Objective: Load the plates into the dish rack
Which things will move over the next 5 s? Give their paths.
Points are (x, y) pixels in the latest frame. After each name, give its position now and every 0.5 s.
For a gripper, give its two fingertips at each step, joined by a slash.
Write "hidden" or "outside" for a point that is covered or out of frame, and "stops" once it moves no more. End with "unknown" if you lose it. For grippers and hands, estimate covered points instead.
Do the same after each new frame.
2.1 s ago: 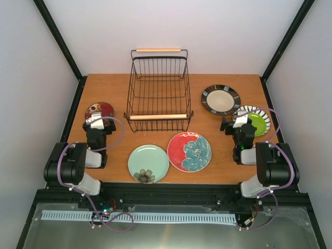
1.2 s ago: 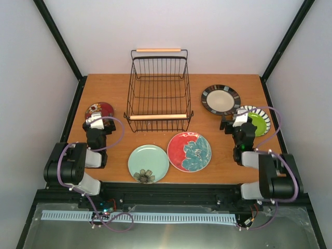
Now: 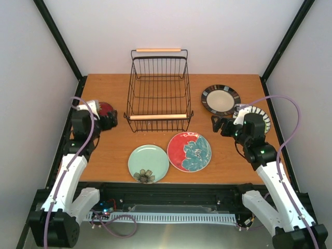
robot's left gripper: (101, 115)/(117, 111) (126, 144)/(140, 138) (122, 161)/(139, 154) (126, 168)/(142, 161) (127, 170)/(142, 162) (127, 170)/(141, 162) (127, 168)/(141, 160) (125, 174)/(138, 165) (125, 173)/(139, 164) stops
robot's right gripper: (212, 117)/(230, 119) (202, 125)/(218, 124) (199, 128)/(215, 126) (187, 145)/(200, 141) (173, 162)/(187, 164) (169, 173)/(182, 178) (154, 177)/(166, 183) (160, 174)/(170, 181) (155, 172)/(164, 179) (155, 169)/(161, 176) (158, 171)/(160, 174)

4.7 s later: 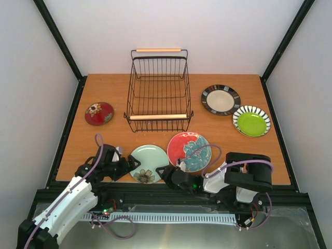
mint green flower plate: (149, 164) (148, 163) (147, 163) (149, 161) (153, 159) (150, 155) (148, 151) (149, 146) (151, 143) (152, 146) (154, 146)
robot's left gripper: (127, 172)/(140, 164) (128, 173)/(141, 165) (126, 172)/(139, 164) (125, 170)/(137, 162) (126, 168)/(137, 160) (131, 162)/(142, 155) (132, 156)/(140, 152) (134, 152)/(135, 152) (135, 144)/(136, 143) (136, 149)/(137, 148) (138, 147)/(138, 147)
robot's right gripper: (156, 169)/(161, 174) (160, 173)/(160, 173) (159, 171)/(159, 171) (166, 168)/(166, 168) (171, 165)/(172, 165) (166, 159)/(167, 159) (165, 156)/(165, 156) (166, 153)/(166, 153) (164, 147)/(169, 149) (173, 151)/(181, 152) (173, 161)/(183, 154)

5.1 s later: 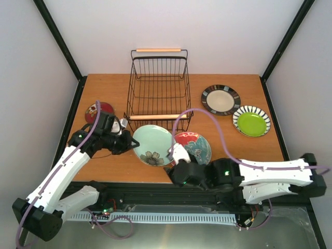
mint green flower plate: (154, 145) (156, 146) (156, 146) (156, 145) (155, 146) (157, 147) (153, 125) (148, 77) (162, 67) (163, 64) (169, 65)
robot's left gripper: (138, 145)/(139, 145) (138, 146)/(139, 145) (139, 146)/(139, 146) (139, 146)/(140, 145) (139, 146)/(139, 146) (136, 134)/(144, 130) (116, 106)/(133, 99) (108, 106)/(124, 96) (117, 99)/(131, 91) (123, 94)/(137, 90) (120, 92)/(132, 89)
robot's right gripper: (165, 168)/(177, 157) (153, 171)/(162, 158) (150, 172)/(159, 157) (150, 161)/(156, 152) (152, 160)/(153, 159) (154, 159)/(155, 158) (149, 130)/(150, 129) (143, 73)/(144, 73) (161, 64)/(162, 64) (162, 60)/(163, 60) (168, 62)/(169, 62)

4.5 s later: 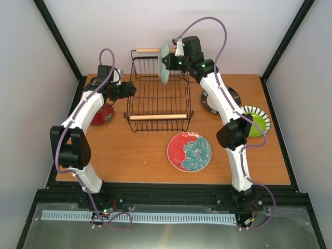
mint green flower plate: (163, 64) (170, 65) (176, 67) (180, 70) (182, 74) (184, 76) stops
robot's left gripper: (123, 94)/(136, 90) (121, 93)/(132, 90) (125, 94)/(135, 91) (124, 89)/(136, 86) (120, 88)/(133, 84) stops
robot's right gripper: (163, 60)/(164, 60) (168, 62)/(169, 62) (175, 61)/(176, 61) (181, 63)/(182, 63) (182, 68)/(183, 69) (184, 72)/(184, 73) (183, 73)/(184, 73) (183, 73)/(184, 73) (182, 73)/(184, 73) (181, 72)/(185, 73) (181, 69)/(186, 69)

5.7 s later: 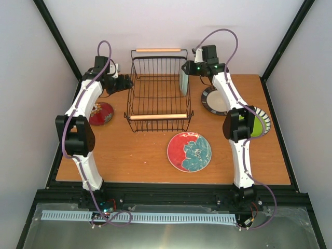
robot's left gripper: (119, 89)/(132, 84) (119, 89)/(133, 84) (110, 81)/(126, 76) (90, 102)/(105, 92) (86, 120)/(91, 103) (85, 123)/(88, 107) (90, 126)/(93, 112) (92, 125)/(95, 114) (94, 123)/(96, 116) (96, 122)/(96, 120) (98, 121)/(98, 120)
robot's right gripper: (182, 68)/(188, 69) (184, 68)/(189, 68) (189, 68)/(198, 68) (195, 80)/(205, 81) (194, 78)/(205, 79) (191, 74)/(204, 76) (192, 73)/(205, 75) stops

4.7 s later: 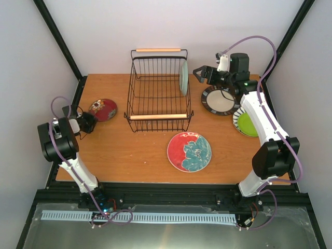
small dark red floral plate: (103, 110) (105, 114) (105, 118) (106, 120) (101, 112) (92, 95) (96, 84) (108, 80) (122, 85) (129, 89) (133, 93)
robot's left gripper: (97, 120)/(97, 120) (98, 122)/(98, 122) (97, 127)/(97, 126) (99, 131)/(99, 130) (93, 124)/(93, 123) (84, 106)/(84, 105) (87, 95)/(87, 95) (100, 90)/(101, 89) (110, 93)/(110, 92) (117, 96)/(117, 96) (120, 101)/(120, 100)
robot's right gripper: (194, 72)/(207, 74) (193, 72)/(206, 74) (192, 73)/(205, 75) (190, 77)/(203, 78) (188, 78)/(201, 77) (171, 81)/(183, 76) (139, 104)/(151, 87) (136, 116)/(143, 95) (127, 116)/(132, 96) (125, 119)/(130, 99) (125, 117)/(130, 97)

